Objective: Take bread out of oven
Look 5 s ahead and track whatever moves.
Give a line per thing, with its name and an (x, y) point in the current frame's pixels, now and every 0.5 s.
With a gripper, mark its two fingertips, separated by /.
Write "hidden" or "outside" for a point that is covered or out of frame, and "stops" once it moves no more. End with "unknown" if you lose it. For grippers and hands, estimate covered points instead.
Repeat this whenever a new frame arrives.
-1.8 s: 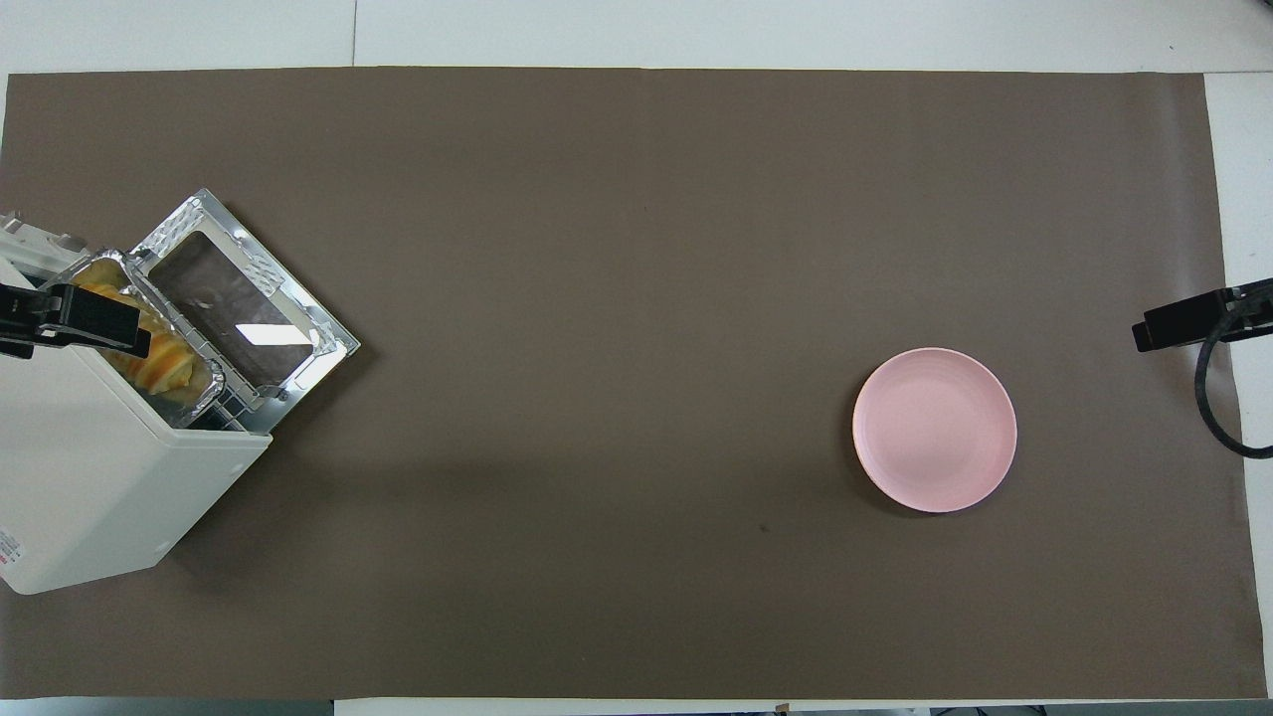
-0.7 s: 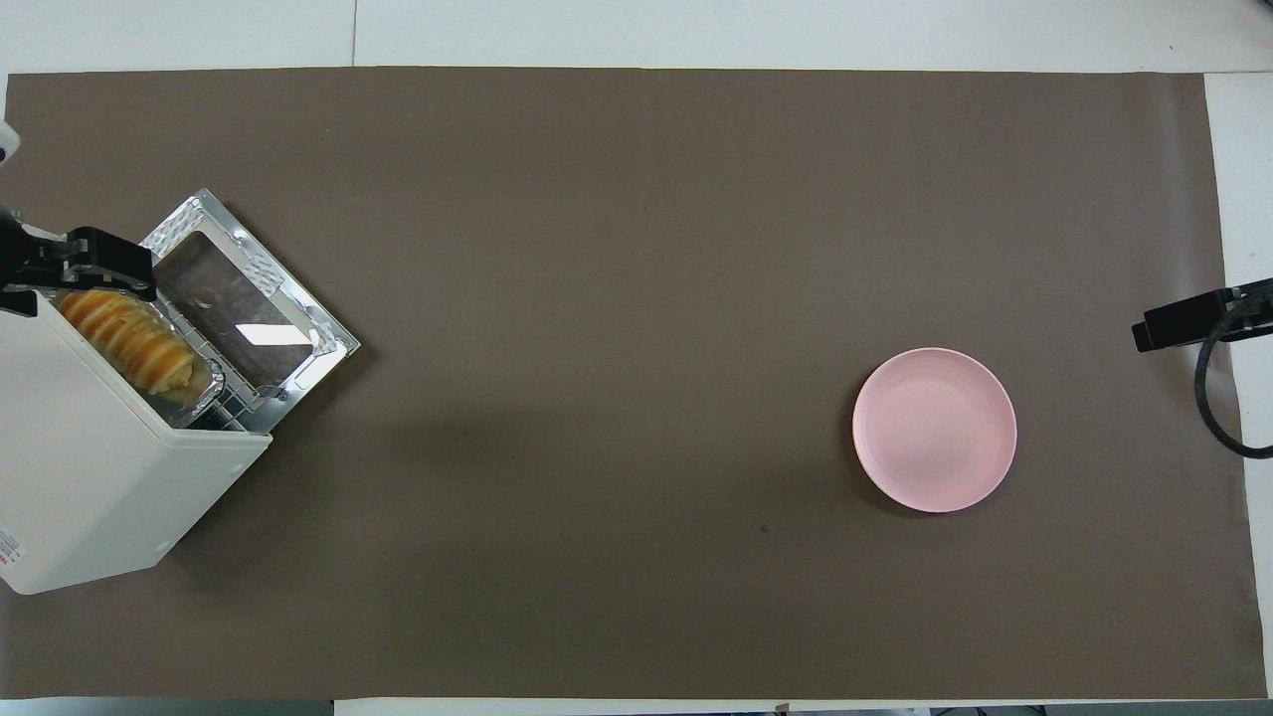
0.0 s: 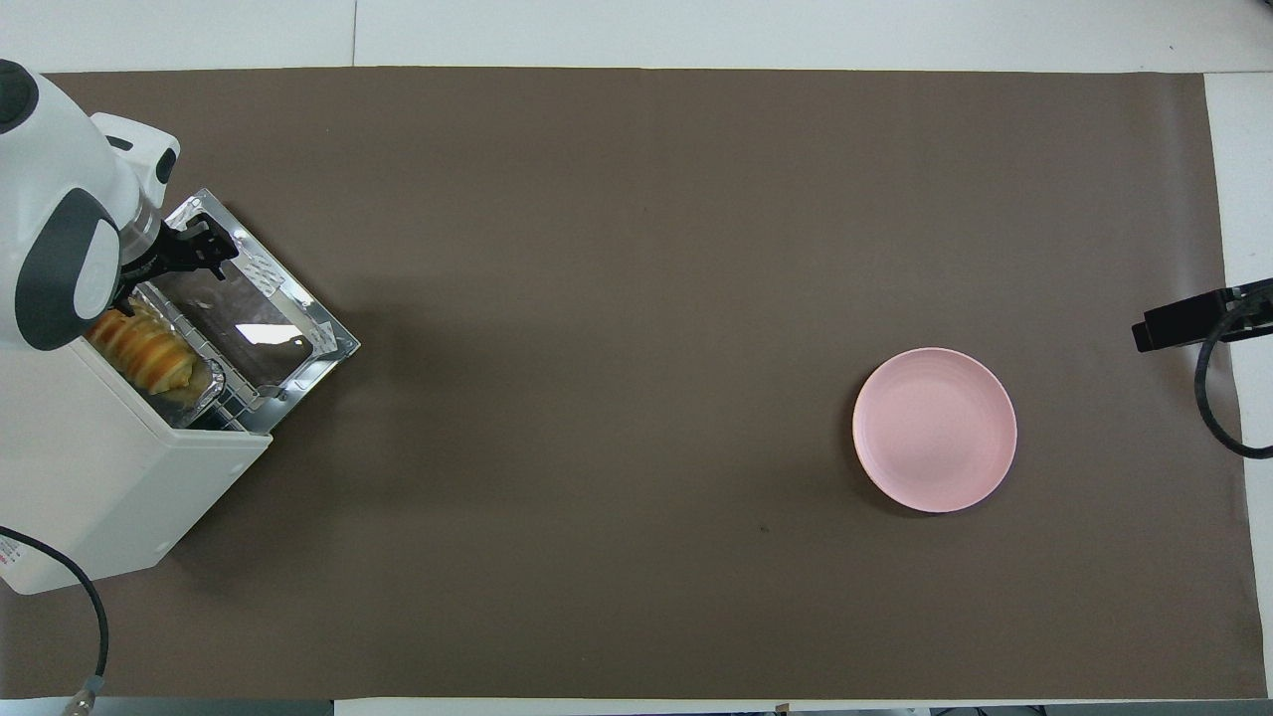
foil tray: (135, 342) (140, 342) (158, 338) (278, 300) (374, 294) (525, 330) stops
golden bread loaf: (129, 340) (134, 340) (153, 334) (283, 280) (381, 280) (537, 312) stops
robot's left gripper: (211, 272)/(127, 306) (234, 288)/(161, 325) (211, 319)/(195, 327) (348, 243)/(347, 244) (550, 316)/(548, 316) (576, 343)/(569, 342) (507, 260)/(433, 267) (248, 305)/(142, 328) (126, 347)/(11, 373) (165, 347)/(56, 369) (172, 347)/(62, 367)
robot's right gripper: (1254, 318)/(1145, 336) (1254, 318)/(1145, 336) (1254, 318)/(1145, 336) (1254, 318)/(1145, 336) (1254, 318)/(1145, 336) (1271, 321)/(1163, 336) (1259, 338)/(1151, 354) (1036, 332)/(936, 340) (806, 345)/(723, 329) (672, 352)/(601, 327) (656, 340)/(586, 317)

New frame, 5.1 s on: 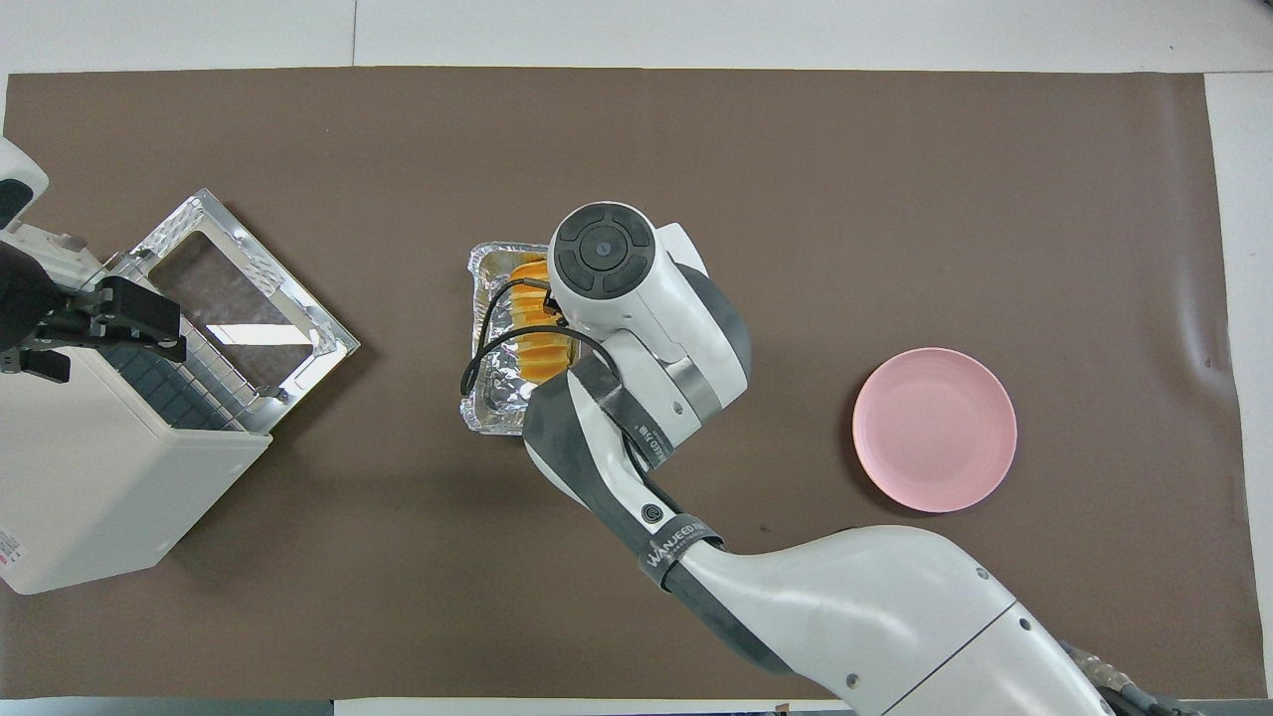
foil tray: (527, 338) (527, 338) (527, 338) (559, 337) (656, 270) (795, 202) (849, 197) stops
golden bread loaf: (539, 320) (539, 320) (539, 320) (571, 319) (669, 256) (803, 188) (854, 183) stops
robot's right gripper: (651, 336)/(581, 316) (630, 344)/(560, 337) (624, 350)/(583, 347) (610, 347)/(609, 347) (713, 277)/(712, 277) (854, 200)/(853, 200) (904, 194)/(903, 194) (909, 204)/(897, 205) (959, 206)/(890, 217) (925, 199)/(852, 214) (901, 196)/(832, 212)

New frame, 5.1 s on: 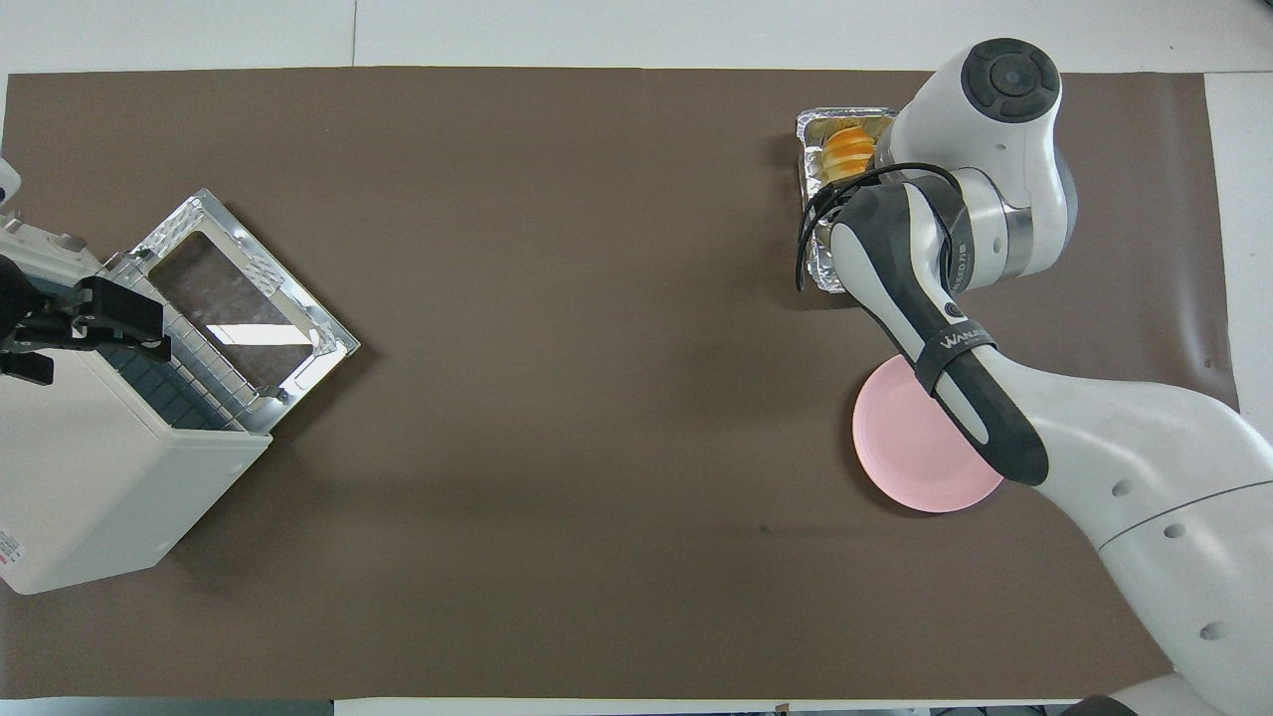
golden bread loaf: (857, 189) (857, 189) (849, 189) (855, 193) (882, 205) (927, 276) (918, 381) (914, 424) (910, 437) stops
robot's right gripper: (899, 197)/(830, 213) (887, 195)/(821, 208) (859, 200)/(842, 203) (866, 205)/(860, 206) (894, 214)/(887, 215) (945, 294)/(937, 296) (937, 404)/(929, 406) (914, 450)/(907, 451) (916, 452)/(910, 453) (935, 451)/(900, 457) (969, 432)/(894, 444)

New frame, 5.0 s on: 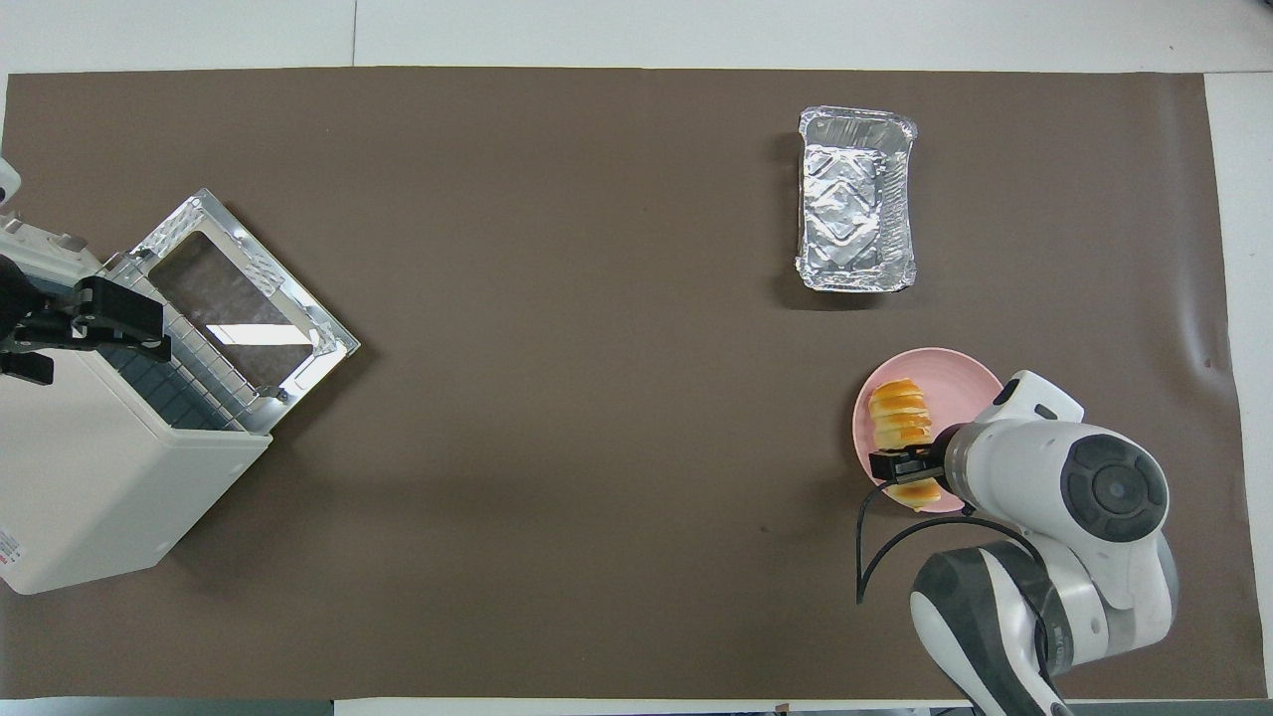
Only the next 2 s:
robot's right gripper: (966, 435)/(891, 448) (1064, 335)/(978, 350) (1184, 336)/(1087, 355) (1265, 332)/(1160, 354) (1249, 329)/(1146, 349)

